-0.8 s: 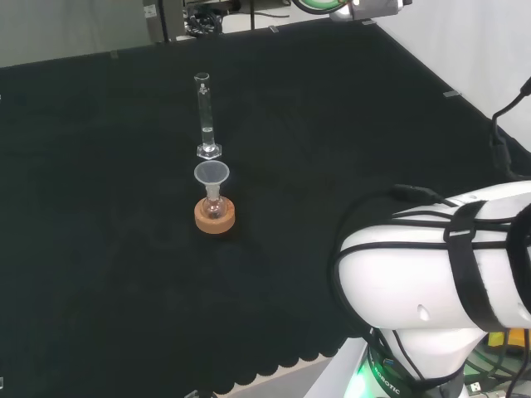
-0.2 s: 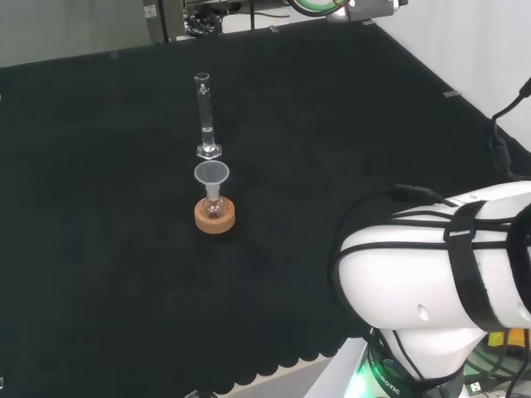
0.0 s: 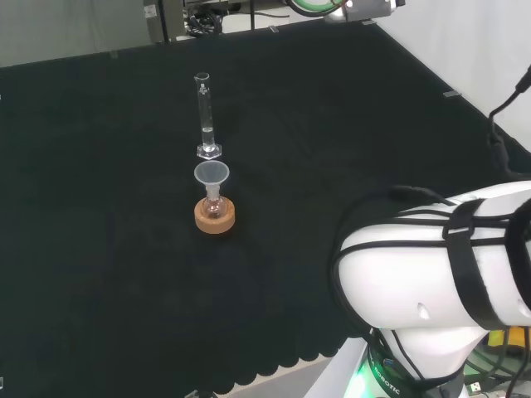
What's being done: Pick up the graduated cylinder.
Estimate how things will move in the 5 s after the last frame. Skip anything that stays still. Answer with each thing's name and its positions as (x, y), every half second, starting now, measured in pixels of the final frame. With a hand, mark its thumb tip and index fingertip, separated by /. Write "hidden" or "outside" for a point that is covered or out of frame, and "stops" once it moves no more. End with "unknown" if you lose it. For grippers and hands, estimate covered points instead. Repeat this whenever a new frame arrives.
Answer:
five-fingered robot hand: outside outside outside (251, 20)/(259, 2) (243, 46)/(250, 20) (233, 80)/(239, 43) (229, 99)/(233, 59) (226, 113)/(227, 73) (221, 120)/(220, 81) (214, 126)/(211, 90) (208, 129)/(206, 95)

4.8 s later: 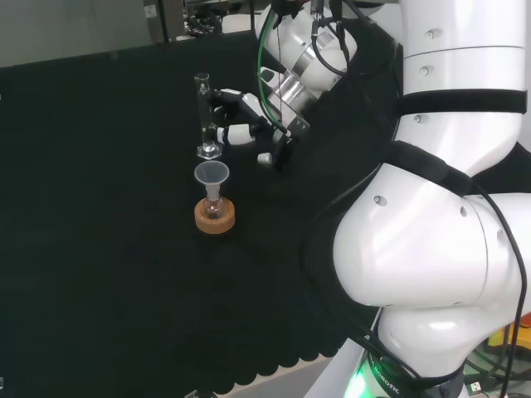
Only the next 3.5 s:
glass graduated cylinder: (207, 117) (207, 117) (207, 117) (207, 117) (207, 117) (209, 114) (210, 110) (212, 107)
five-fingered robot hand: (210, 130)/(207, 95) (205, 126)/(204, 93) (201, 122)/(200, 91) (199, 121)/(196, 93) (197, 120)/(194, 94) (199, 116)/(196, 94) (200, 112)/(197, 94) (202, 109)/(199, 94)

